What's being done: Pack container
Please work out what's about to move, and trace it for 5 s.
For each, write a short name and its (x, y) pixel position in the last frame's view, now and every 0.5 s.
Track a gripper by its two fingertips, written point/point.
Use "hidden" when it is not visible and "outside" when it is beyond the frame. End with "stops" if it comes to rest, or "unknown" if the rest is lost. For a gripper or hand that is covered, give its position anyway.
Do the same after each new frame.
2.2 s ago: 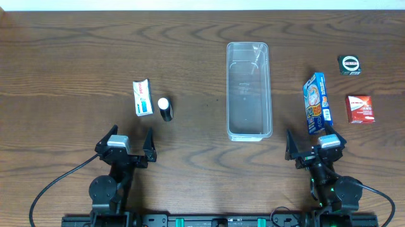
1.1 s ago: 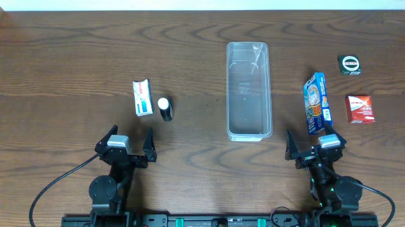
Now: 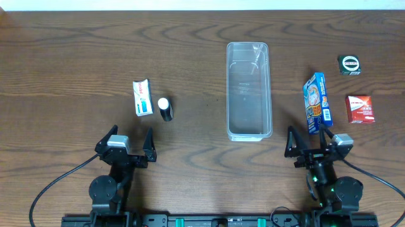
blue KoolFever box: (318, 103) (318, 103) (318, 103) (318, 103) (318, 103) (318, 103) (318, 103) (320, 96) (315, 65) (272, 55) (250, 65)
robot's right gripper: (292, 127)/(320, 126) (290, 128)/(320, 117) (310, 93)/(345, 96) (314, 83)/(348, 84) (314, 90)/(345, 90) (308, 99)/(334, 99) (314, 101)/(324, 102) (315, 99)/(319, 100) (320, 53)/(325, 54) (266, 49)/(271, 50) (248, 60)/(252, 62)

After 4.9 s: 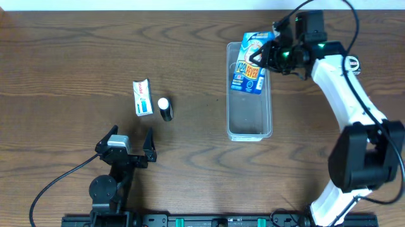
blue KoolFever box: (252, 62) (244, 73) (245, 79) (246, 82) stops
robot's right gripper: (251, 58)/(255, 60) (242, 60)/(253, 65) (243, 60)/(253, 65) (273, 47)/(291, 54) (354, 86)/(389, 98) (362, 98)/(396, 104) (354, 102)/(386, 100) (346, 108)/(375, 104) (344, 112)/(372, 109) (347, 111)/(369, 110) (349, 110)/(367, 110)

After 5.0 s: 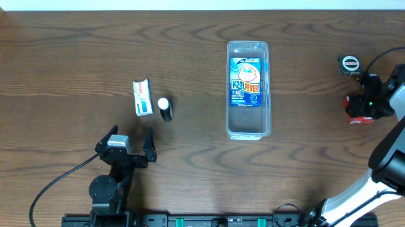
small red box: (358, 110) (357, 97) (313, 45) (259, 57) (251, 72) (250, 76) stops
robot's right gripper: (349, 110)/(367, 110) (347, 96)/(366, 97) (298, 45)/(318, 41) (249, 57)/(270, 57) (242, 72)/(262, 74) (240, 69)/(261, 72) (270, 15)/(303, 16) (345, 43)/(379, 42) (334, 56)/(363, 52) (343, 57)/(372, 56) (337, 64)/(364, 63)

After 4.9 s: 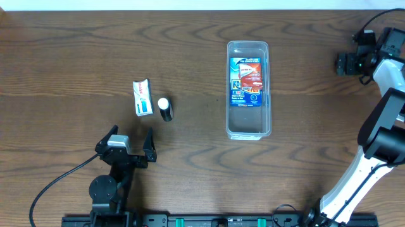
dark green box with round logo: (349, 65) (349, 65) (349, 65) (348, 65) (350, 60) (353, 54) (304, 42) (256, 53) (251, 64) (249, 66) (251, 68)
robot's right gripper: (338, 62)/(366, 61) (335, 66)/(362, 65) (338, 66)/(359, 66) (337, 67)/(358, 67) (339, 66)/(356, 67) (343, 53)/(360, 56) (298, 36)/(316, 37) (246, 51)/(266, 52) (244, 63)/(264, 64) (241, 65)/(262, 66) (240, 66)/(262, 67)

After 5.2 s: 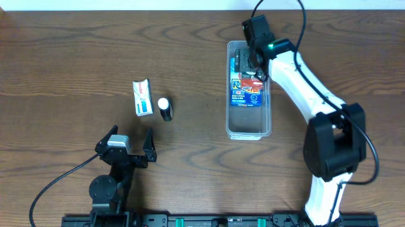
robot's left gripper: (117, 127)/(151, 132) (117, 127)/(151, 132) (117, 127)/(151, 132) (117, 127)/(151, 132) (128, 127)/(159, 136) (123, 123)/(156, 130) (113, 74)/(149, 74) (115, 70)/(146, 67) (117, 84)/(147, 81) (122, 94)/(150, 90) (127, 97)/(154, 92)
robot's right gripper: (241, 62)/(264, 63) (300, 22)/(336, 29) (351, 52)/(384, 67) (353, 58)/(386, 73) stops

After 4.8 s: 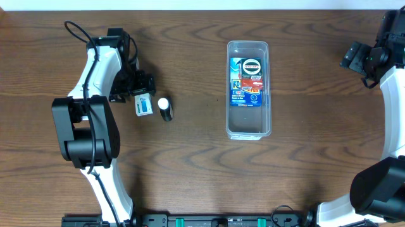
white and blue Panadol box: (143, 97) (143, 97) (143, 97) (143, 97) (143, 97) (143, 98) (141, 94) (137, 83) (169, 74) (208, 82) (250, 102)
robot's left gripper: (127, 96)/(154, 92) (127, 97)/(154, 92) (131, 97)/(157, 93) (131, 100)/(158, 96) (132, 103)/(158, 99) (136, 100)/(153, 98) (137, 100)/(150, 98) (133, 86)/(147, 84) (152, 64)/(170, 64) (222, 84)/(240, 86) (247, 104)/(263, 106)

